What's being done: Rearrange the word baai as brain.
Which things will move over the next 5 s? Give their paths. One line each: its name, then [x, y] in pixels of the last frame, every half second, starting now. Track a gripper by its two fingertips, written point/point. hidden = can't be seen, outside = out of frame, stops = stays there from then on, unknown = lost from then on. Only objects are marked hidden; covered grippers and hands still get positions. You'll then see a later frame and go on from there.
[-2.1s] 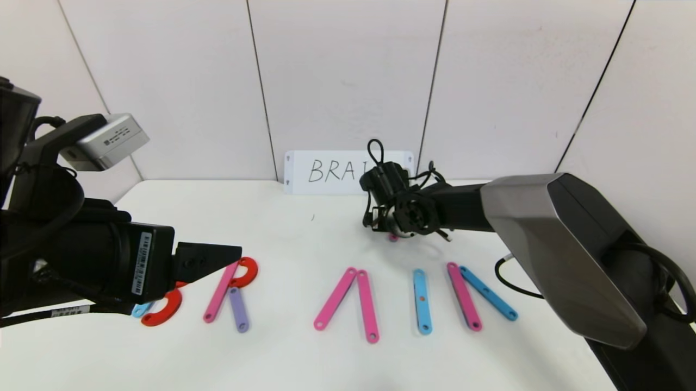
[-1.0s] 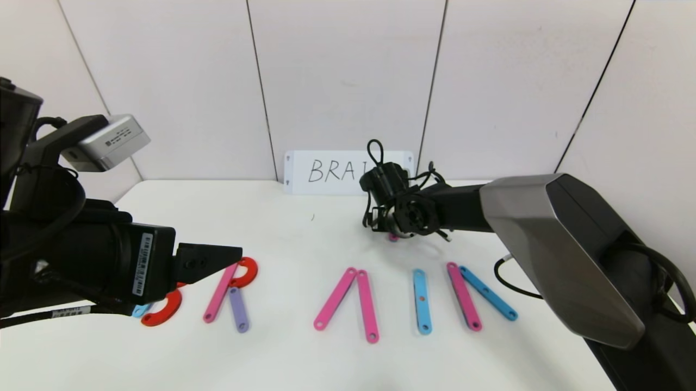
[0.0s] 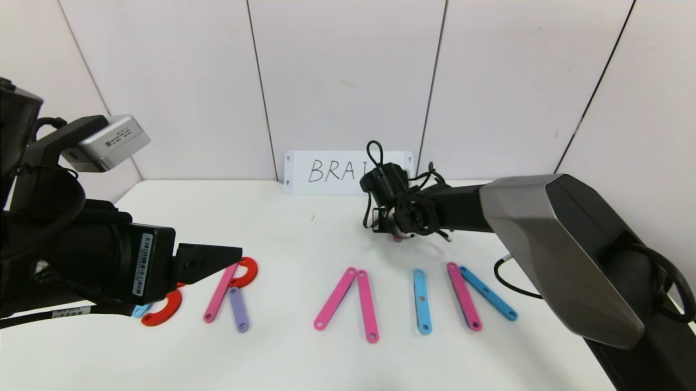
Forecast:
pink plastic strip: [391, 220] [451, 201] [510, 182] [530, 211] [544, 248] [524, 260] [514, 273] [509, 277] [509, 280] stops
robot's right gripper: [397, 219]/[403, 219] [418, 194]/[424, 194] [500, 167]/[509, 167] [560, 233]/[570, 233] [544, 247]/[552, 248] [522, 260]/[530, 260] [511, 269]/[519, 269] [507, 276]/[514, 276] [505, 276]/[512, 276] [505, 278]/[513, 279] [493, 279]/[521, 280]

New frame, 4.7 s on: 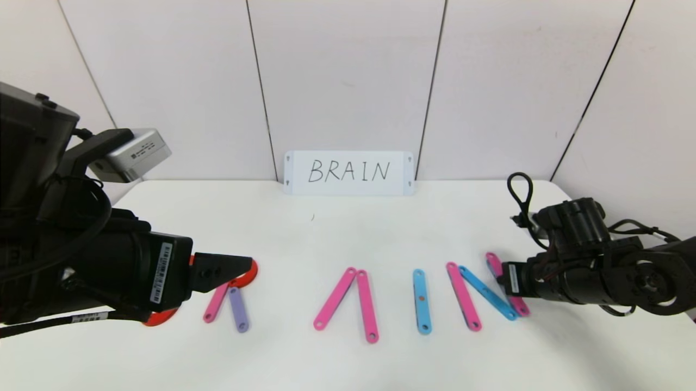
robot's left gripper: [176, 249]/[245, 263] [176, 249]/[244, 262] [176, 249]/[244, 263] [169, 245]/[238, 259] [147, 251]/[217, 270] outside/[62, 277] outside outside stops
robot's right gripper: [504, 279]/[513, 279] [488, 277]/[527, 278] [508, 226]/[561, 227] [595, 176]/[681, 170] outside outside outside stops

